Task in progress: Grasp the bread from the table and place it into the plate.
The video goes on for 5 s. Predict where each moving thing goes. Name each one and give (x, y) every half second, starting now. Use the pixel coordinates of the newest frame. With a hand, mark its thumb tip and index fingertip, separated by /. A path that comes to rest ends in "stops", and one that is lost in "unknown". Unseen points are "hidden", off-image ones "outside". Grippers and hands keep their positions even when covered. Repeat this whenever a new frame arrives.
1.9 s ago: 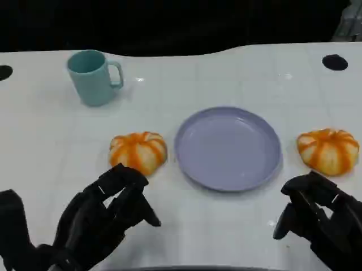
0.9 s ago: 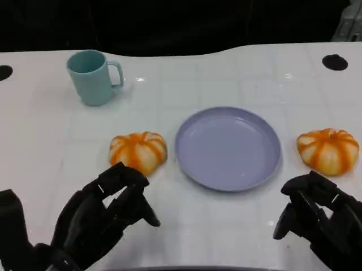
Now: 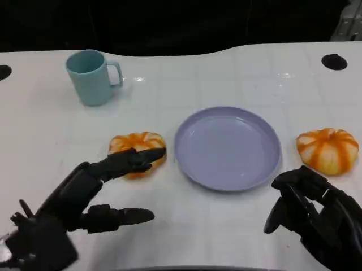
orange striped bread roll: (138, 154) (138, 154) (138, 154) (138, 154) (138, 154) (139, 153) (141, 151) (142, 152) (143, 143) (147, 117) (180, 106)
left black robot hand: (153, 216)/(165, 151) (133, 196)/(158, 130) (130, 183)/(161, 120) (130, 179)/(156, 123) (132, 177)/(148, 128) (133, 176)/(148, 131) (135, 173)/(152, 134) (135, 171)/(153, 137) (137, 165)/(148, 132) (142, 141)/(147, 108) (174, 130)/(181, 95)
right black robot hand: (267, 231)/(274, 185) (271, 231)/(280, 187) (271, 231)/(280, 187) (272, 234)/(280, 189) (272, 237)/(280, 191) (273, 238)/(281, 193) stops

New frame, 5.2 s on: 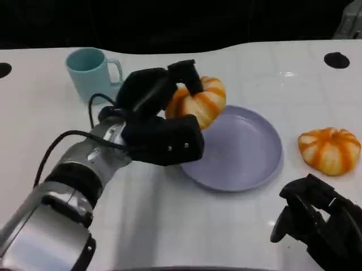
orange striped bread roll: (196, 104) (218, 115) (224, 133) (230, 151) (230, 158) (227, 158) stops
left black robot hand: (189, 128)/(199, 92) (211, 138)/(222, 104) (217, 155)/(228, 122) (216, 161)/(231, 124) (216, 155)/(229, 116) (219, 137)/(229, 97) (213, 118)/(216, 79) (187, 142)/(178, 103) (169, 191)/(151, 151) (161, 211)/(140, 171) (157, 222)/(135, 182)

